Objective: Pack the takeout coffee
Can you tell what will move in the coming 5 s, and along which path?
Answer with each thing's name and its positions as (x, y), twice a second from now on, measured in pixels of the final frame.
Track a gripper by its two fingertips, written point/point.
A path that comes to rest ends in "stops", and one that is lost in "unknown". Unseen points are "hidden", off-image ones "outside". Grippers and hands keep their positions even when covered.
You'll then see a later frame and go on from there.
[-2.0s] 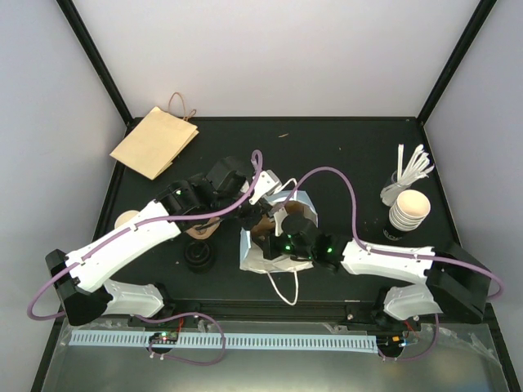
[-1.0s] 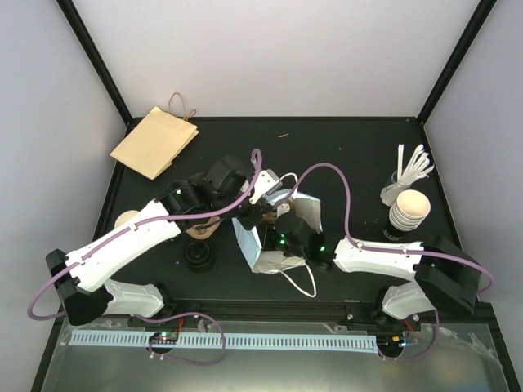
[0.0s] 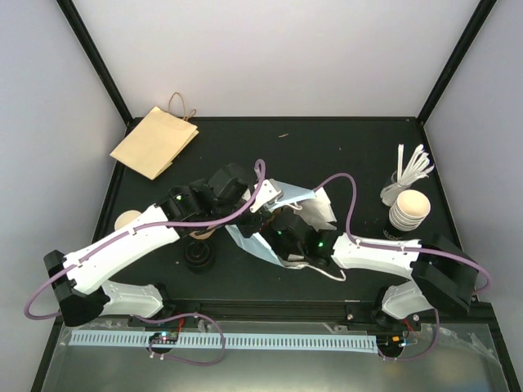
light blue paper bag: (279, 223) (283, 224) (291, 226) (291, 222) (288, 224) (286, 229) (287, 233) (288, 237) (288, 243) (285, 246) (284, 246)
brown pulp cup carrier: (275, 219) hidden (282, 227) (284, 222) (284, 222) (283, 226) (284, 229) (285, 233) (283, 237) hidden hidden
left gripper: (270, 214)/(266, 219) (267, 215)/(263, 220) (268, 211)/(264, 216) (268, 207)/(264, 212) (267, 209)/(263, 214) (266, 214)/(262, 219) (267, 218)/(263, 223) (269, 223)/(265, 227) (270, 231)/(266, 236) (267, 235)/(263, 240) (265, 235)/(261, 240)
right gripper: (264, 220)/(260, 234) (263, 219)/(259, 232) (271, 216)/(270, 230) (283, 215)/(288, 233) (286, 224)/(292, 242) (284, 232)/(286, 247) (282, 236)/(283, 250) (277, 238)/(277, 252) (266, 239)/(264, 252) (262, 241)/(259, 254) (258, 240)/(255, 253)

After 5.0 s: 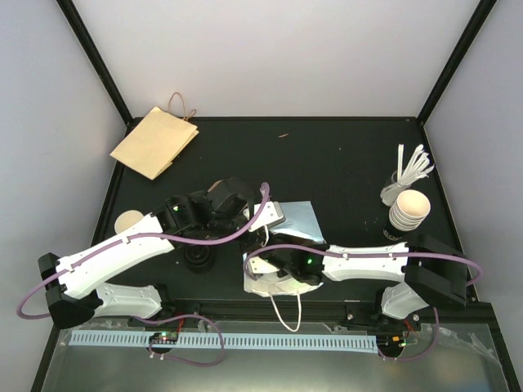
light blue paper bag: (284, 246) (285, 244) (283, 245) (281, 241) (280, 238) (279, 237) (279, 236) (282, 238) (287, 240) (288, 239) (288, 244)
left gripper: (265, 235)/(261, 240) (265, 234)/(261, 239) (266, 235)/(262, 240) (264, 234)/(260, 239) (263, 232)/(259, 237) (265, 231)/(261, 236) (266, 229)/(262, 234) (266, 230)/(262, 235) (266, 232)/(262, 237) (267, 232)/(263, 236) (285, 222)/(278, 222)
right gripper: (257, 240)/(255, 253) (259, 239)/(257, 252) (261, 239)/(258, 252) (257, 236)/(255, 250) (255, 233)/(252, 246) (255, 230)/(251, 243) (254, 228)/(250, 241) (260, 230)/(256, 243) (268, 233)/(264, 246) stops

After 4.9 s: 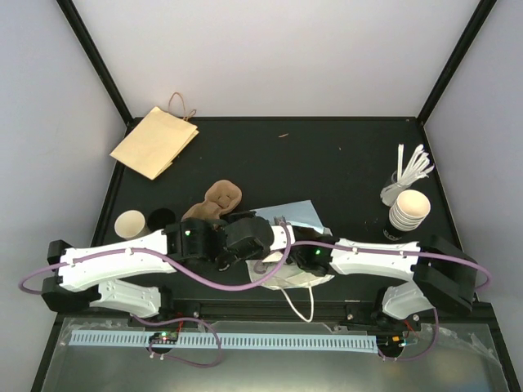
light blue paper bag: (288, 244) (283, 245) (279, 240) (291, 243) (288, 252) (280, 252) (288, 250) (290, 244) stops
left gripper: (284, 220)/(277, 221) (292, 229)/(284, 229) (287, 231)/(279, 232) (284, 227)/(276, 227) (280, 220)/(272, 221) (280, 219)/(271, 220) (280, 217)/(272, 218) (280, 216)/(271, 217) stops
right gripper: (269, 234)/(265, 247) (262, 234)/(257, 247) (258, 230)/(254, 243) (272, 232)/(268, 245) (267, 241)/(263, 254) (258, 241)/(254, 254) (271, 241)/(267, 254) (276, 236)/(272, 249) (272, 234)/(268, 247) stops

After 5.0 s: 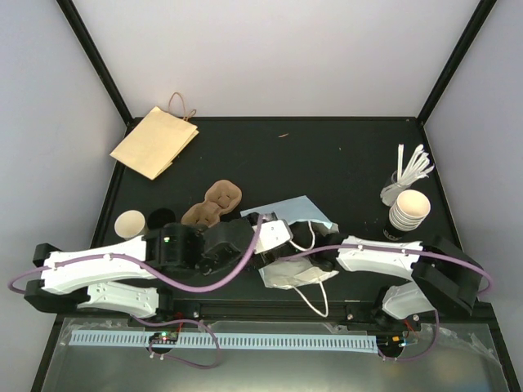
light blue paper bag: (290, 242) (289, 236) (286, 238) (281, 242) (276, 246) (273, 248) (270, 251) (269, 252) (268, 256) (269, 259) (270, 262)
brown pulp cup carrier: hidden (284, 226) (282, 228) (277, 232) (273, 235) (271, 238) (269, 240) (268, 241) hidden hidden (268, 250)
left gripper: (275, 215)/(267, 216) (249, 187)/(238, 207) (260, 176)/(256, 191) (269, 183)/(264, 193) (270, 190)/(264, 199) (270, 195)/(264, 203) (269, 198)/(262, 206) (270, 200)/(263, 207) (269, 202)/(262, 209) (268, 205)/(262, 213) (268, 208)/(261, 216)
right gripper: (272, 231)/(267, 244) (274, 232)/(273, 246) (271, 238)/(272, 252) (265, 245)/(268, 260) (260, 249)/(265, 266) (255, 251)/(259, 268) (247, 252)/(250, 268) (247, 255)/(250, 271) (246, 258)/(248, 275) (246, 262)/(247, 278) (246, 266)/(246, 282)

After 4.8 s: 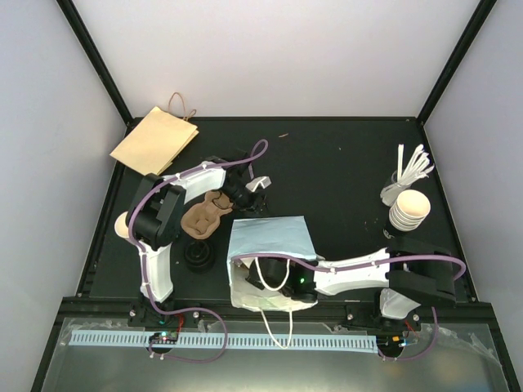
light blue paper bag: (271, 261) (268, 264) (262, 266) (270, 266) (268, 268) (263, 269) (260, 269) (258, 269) (256, 269) (257, 269) (263, 264)
left gripper: (269, 207)/(262, 216) (266, 210)/(260, 218) (264, 213)/(258, 221) (265, 215)/(258, 223) (265, 216)/(259, 224) (266, 217)/(260, 224) (266, 218)/(259, 225) (265, 218)/(258, 226) (264, 219)/(257, 226) (263, 219)/(257, 226) (264, 209)/(258, 219)
right gripper: (247, 265)/(248, 281) (244, 268)/(244, 285) (240, 267)/(239, 282) (244, 263)/(246, 279) (242, 267)/(243, 283) (239, 272)/(239, 289) (236, 271)/(238, 288) (234, 268)/(238, 285) (231, 265)/(238, 281) (230, 263)/(237, 279) (234, 258)/(242, 274)

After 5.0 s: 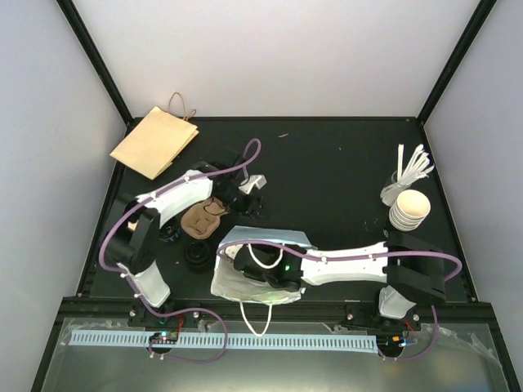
light blue paper bag: (263, 264) (266, 263) (265, 256) (265, 250) (265, 247) (265, 244) (264, 240) (266, 239) (264, 235) stops
brown pulp cup carrier: hidden (264, 259) (262, 259) (261, 258) (261, 256) (262, 253) (262, 249) stops
left gripper: (264, 208)/(258, 218) (244, 192)/(234, 203) (235, 214)/(223, 225) (233, 227)/(219, 238) (239, 225)/(224, 236) (242, 223)/(227, 234) (244, 221)/(230, 232) (252, 225)/(237, 235) (257, 213)/(242, 224) (258, 206)/(244, 218) (254, 204)/(239, 215)
right gripper: (235, 257)/(242, 274) (243, 258)/(251, 273) (250, 257)/(254, 271) (256, 256)/(258, 270) (267, 250)/(270, 265) (287, 237)/(289, 251) (307, 223)/(308, 237) (332, 205)/(337, 224) (330, 207)/(336, 226) stops

